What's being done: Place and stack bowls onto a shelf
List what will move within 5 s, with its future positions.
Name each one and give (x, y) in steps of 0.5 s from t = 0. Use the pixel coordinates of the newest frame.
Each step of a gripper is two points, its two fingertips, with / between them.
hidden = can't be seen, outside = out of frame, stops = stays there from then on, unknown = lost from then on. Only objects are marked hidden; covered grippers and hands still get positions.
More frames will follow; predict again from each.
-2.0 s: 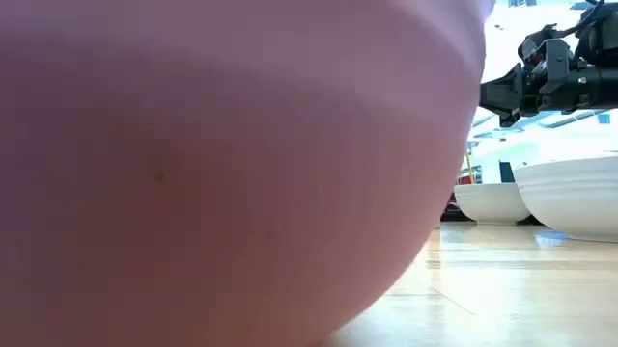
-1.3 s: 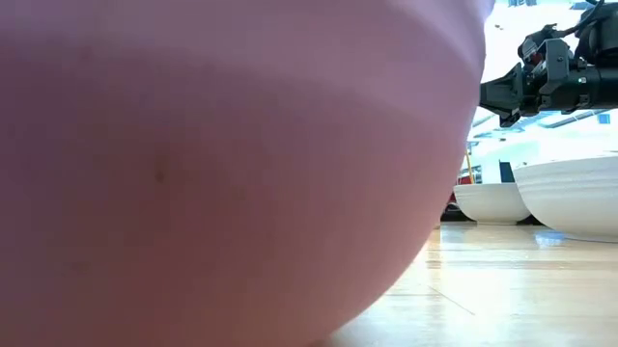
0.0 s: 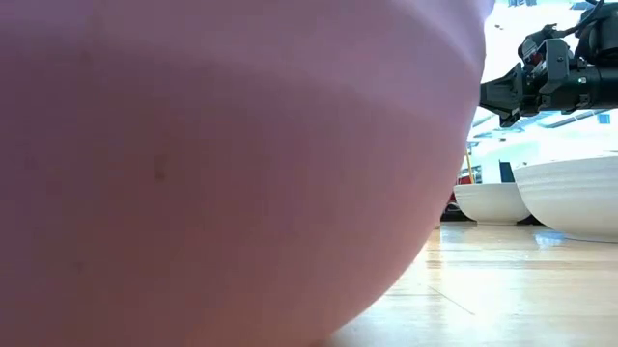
robot's left gripper: (157, 90)/(153, 87) (157, 90)/(153, 87) (157, 86)/(154, 82) (138, 55)/(135, 46) (104, 20)/(104, 11) outside outside outside outside outside (194, 5)/outside
robot's right gripper: (462, 96)/(462, 96) (462, 96)/(462, 96) (462, 95)/(462, 95) (462, 95)/(462, 95) (462, 95)/(462, 95) (461, 91)/(461, 91) (461, 91)/(461, 91) (461, 91)/(461, 91) (461, 86)/(461, 86) (462, 80)/(462, 80) (462, 80)/(462, 80)

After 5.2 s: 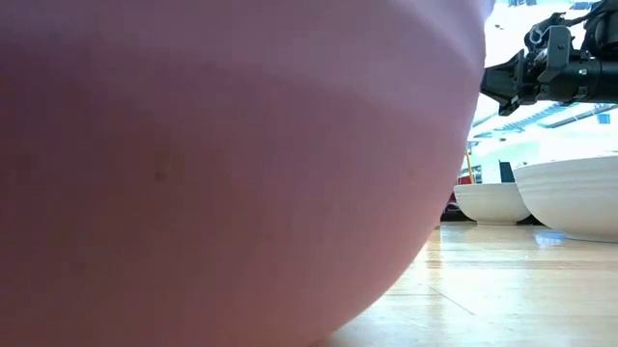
robot's left gripper: (198, 15)/(196, 7) (202, 25)/(201, 21) (210, 44)/(203, 37) (217, 90)/(206, 88) (229, 101)/(215, 100) (236, 135)/(223, 132) (242, 153)/(228, 151) (253, 179)/(241, 178) (250, 206)/(244, 207) (242, 183)/(242, 183) (267, 139)/(267, 139)
robot's right gripper: (462, 80)/(462, 80) (462, 76)/(462, 76) (463, 65)/(463, 65) stops

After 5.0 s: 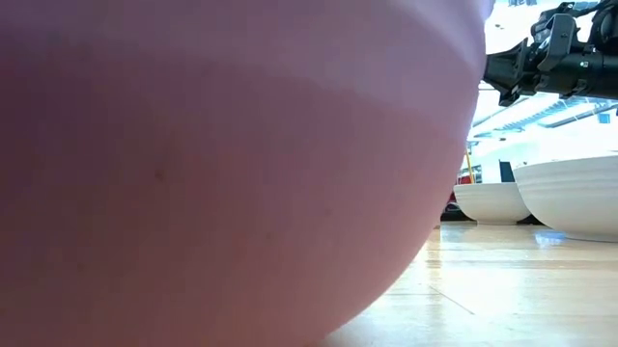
robot's left gripper: (267, 139)/(267, 139) (270, 109)/(270, 109) (283, 131)/(283, 131) (289, 160)/(289, 160) (285, 175)/(285, 175) (285, 174)/(285, 174) (283, 175)/(286, 173) (282, 175)/(285, 173) (286, 161)/(289, 159) (306, 129)/(310, 126) (326, 122)/(326, 122)

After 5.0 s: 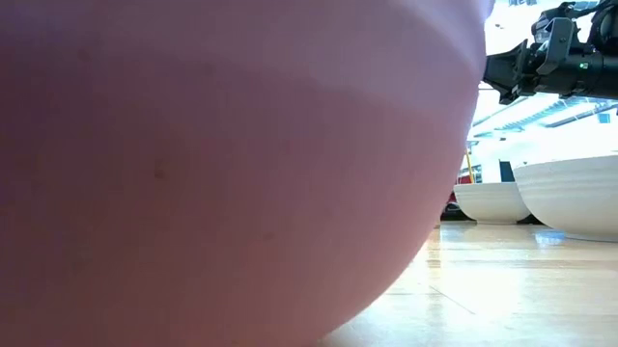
robot's left gripper: (326, 122)/(326, 122) (331, 155)/(331, 155) (322, 166)/(322, 166) (309, 184)/(309, 184) (303, 188)/(303, 188) (300, 188)/(300, 188) (297, 161)/(297, 161) (296, 120)/(296, 120) (273, 38)/(273, 37) (248, 23)/(248, 22) (227, 3)/(227, 2)
robot's right gripper: (463, 67)/(463, 67) (463, 67)/(463, 67) (463, 67)/(463, 67) (463, 67)/(463, 67) (463, 66)/(463, 66) (463, 66)/(463, 66) (463, 67)/(463, 67) (463, 63)/(463, 63) (464, 51)/(464, 51) (474, 39)/(474, 39) (468, 23)/(468, 27)

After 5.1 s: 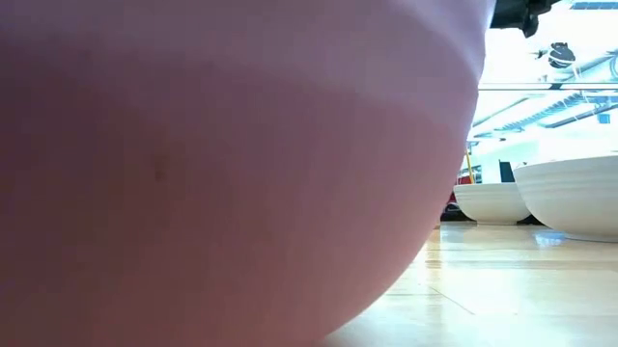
white ribbed bowl: (608, 198) (608, 198) (608, 198) (608, 198) (608, 198) (608, 198) (607, 198) (586, 193) (556, 185) hidden hidden
robot's right gripper: (464, 22)/(465, 27) (488, 46)/(488, 51) (531, 60)/(530, 69) (555, 100)/(552, 107) (580, 151)/(576, 157) (564, 163)/(559, 168) (547, 182)/(544, 186) (551, 192)/(549, 194) (496, 179)/(496, 179) (416, 90)/(416, 90) (361, 60)/(361, 60)

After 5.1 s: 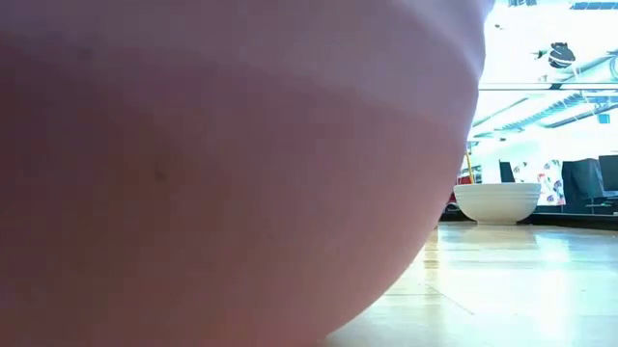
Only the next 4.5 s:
robot's right gripper: (356, 64)/(356, 64) (341, 106)/(341, 106) (344, 154)/(344, 154) (356, 178)/(356, 178) (362, 193)/(362, 193) (361, 193)/(364, 193) (348, 144)/(351, 143) (344, 74)/(347, 74) (355, 25)/(358, 27) (365, 7)/(367, 9)

